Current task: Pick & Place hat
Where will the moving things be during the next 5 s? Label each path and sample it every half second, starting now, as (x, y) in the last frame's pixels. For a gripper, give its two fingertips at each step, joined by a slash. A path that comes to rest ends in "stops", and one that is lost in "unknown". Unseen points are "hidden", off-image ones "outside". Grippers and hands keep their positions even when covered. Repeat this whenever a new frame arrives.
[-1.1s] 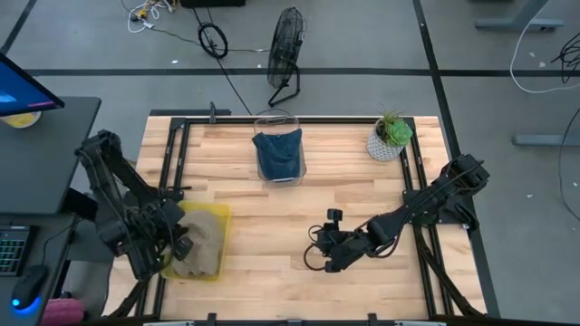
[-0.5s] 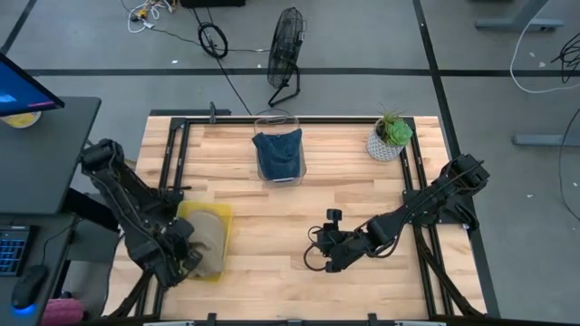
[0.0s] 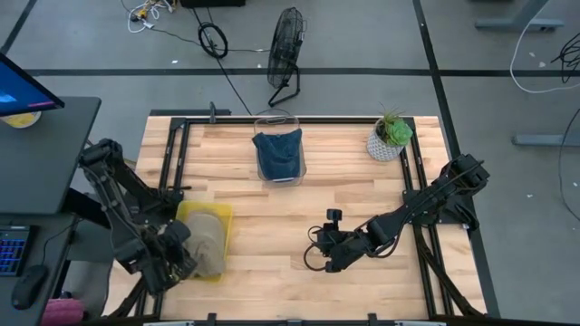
robot's left gripper: (179, 248)/(186, 256) (199, 242)/(202, 245) (202, 249)/(202, 249) (206, 250)/(206, 250) (204, 255)/(204, 255) (211, 260)/(211, 260) (215, 259)/(215, 259) (224, 240)/(227, 247) (220, 196)/(223, 202) (222, 188)/(224, 193) (245, 183)/(245, 188)
robot's right gripper: (313, 243)/(313, 233) (312, 243)/(312, 233) (312, 243)/(312, 233) (312, 243)/(312, 234) (312, 243)/(312, 234) (312, 243)/(312, 234) (310, 244)/(311, 234) (308, 246)/(307, 235) (324, 231)/(323, 219) (331, 226)/(329, 215) (351, 198)/(350, 186)

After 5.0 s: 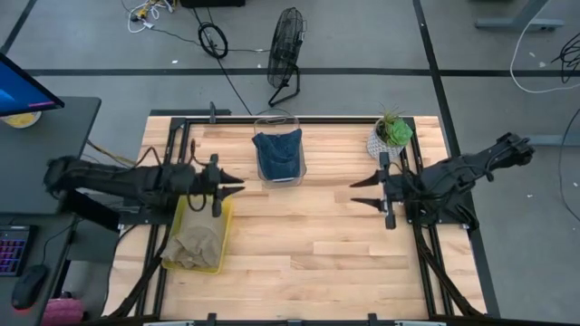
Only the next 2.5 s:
robot's left gripper: (245, 183)/(245, 188) (237, 169)/(237, 174) (231, 179)/(231, 184) (230, 183)/(230, 189) (231, 193)/(230, 199) (231, 194)/(230, 199)
robot's right gripper: (351, 198)/(350, 186) (362, 200)/(361, 190) (372, 198)/(370, 188) (367, 198)/(367, 188) (368, 210)/(366, 200) (366, 207)/(365, 196)

